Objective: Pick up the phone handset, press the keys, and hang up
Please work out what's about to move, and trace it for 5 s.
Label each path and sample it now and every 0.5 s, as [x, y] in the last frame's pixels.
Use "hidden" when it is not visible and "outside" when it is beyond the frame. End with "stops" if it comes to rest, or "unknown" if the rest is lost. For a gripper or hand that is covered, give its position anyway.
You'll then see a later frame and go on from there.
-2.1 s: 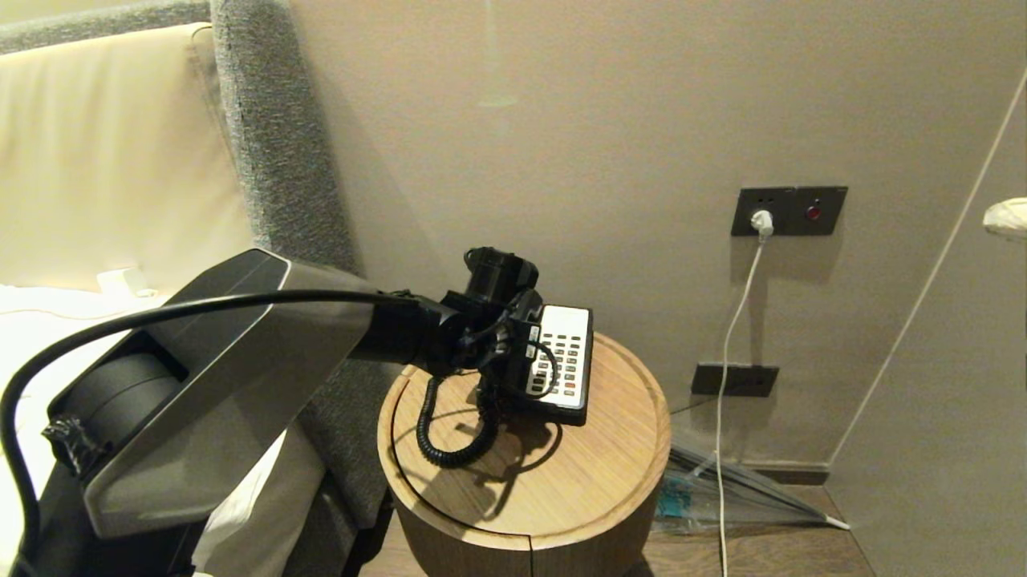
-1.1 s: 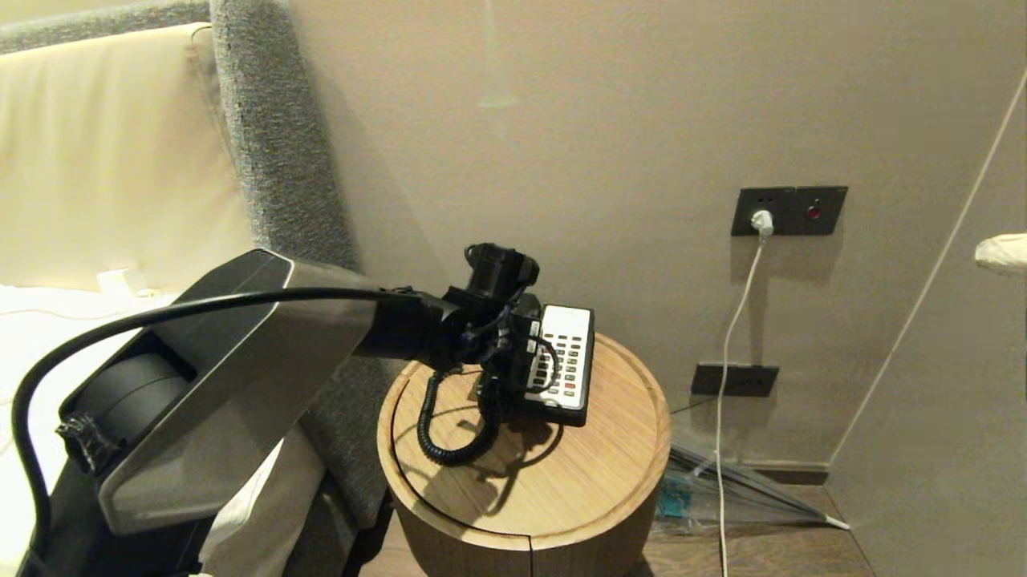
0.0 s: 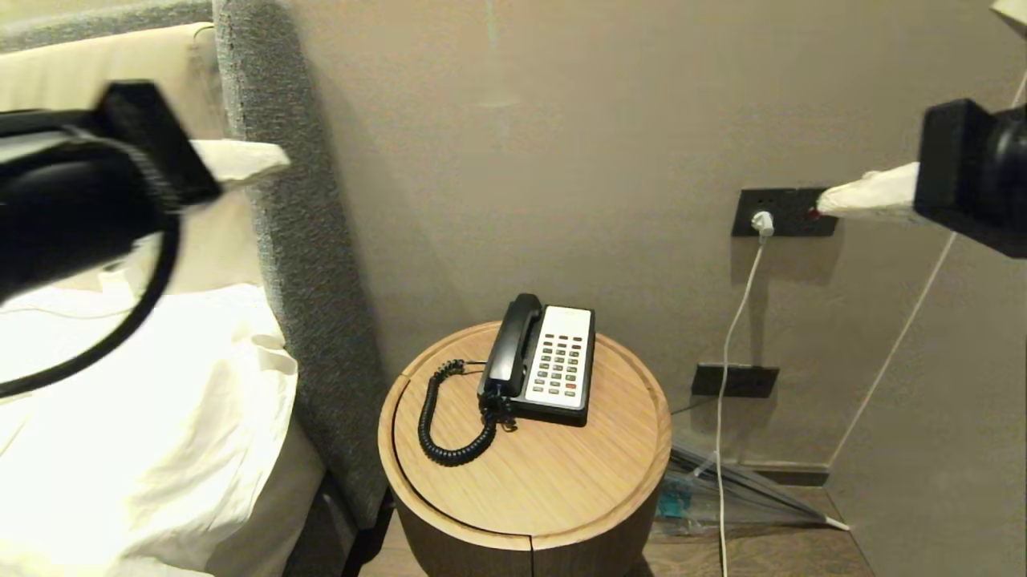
robot's left gripper: [247, 173] outside outside outside outside outside outside outside outside outside outside
robot's right gripper: [834, 210] [653, 274] [601, 303] [579, 345] [565, 383] [568, 385] [570, 389] [570, 393] [569, 396] [570, 393] [579, 341]

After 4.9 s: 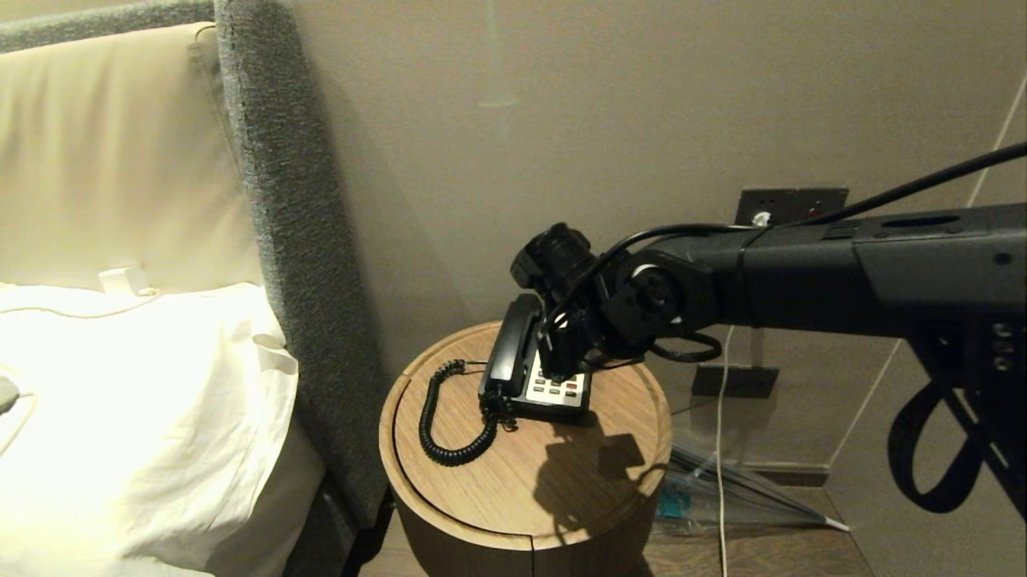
robot's right gripper: [573, 360] [602, 297] [636, 285] [680, 273] [781, 294] [919, 331] outside outside outside outside outside

